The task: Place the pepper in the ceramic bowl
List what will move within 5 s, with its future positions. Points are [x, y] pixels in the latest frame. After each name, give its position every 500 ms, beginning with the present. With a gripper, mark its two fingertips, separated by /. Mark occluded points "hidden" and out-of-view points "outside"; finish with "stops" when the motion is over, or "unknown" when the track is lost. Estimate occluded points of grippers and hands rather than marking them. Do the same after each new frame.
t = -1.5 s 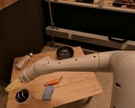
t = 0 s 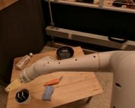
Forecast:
robot's right gripper: [7, 89]/[20, 75] [7, 89]/[20, 75] [17, 85]/[25, 67] [21, 86]/[27, 68] [41, 87]/[44, 69] [52, 89]/[56, 71] [53, 88]/[56, 71] [60, 81]/[60, 66] [60, 82]/[59, 69] [55, 89]/[53, 75] [53, 89]/[52, 75]

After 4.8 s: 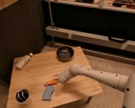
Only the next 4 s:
orange pepper: [53, 82] [53, 82] [53, 82] [52, 80] [53, 77] [57, 64] [60, 58] [63, 54] [63, 55]
robot's right gripper: [53, 89]/[52, 76] [54, 89]/[53, 75] [55, 87]/[54, 77] [55, 83]/[54, 80] [56, 75]/[56, 72] [60, 62]/[60, 59] [63, 53]/[64, 50] [63, 56]/[68, 50] [62, 58]/[67, 50]

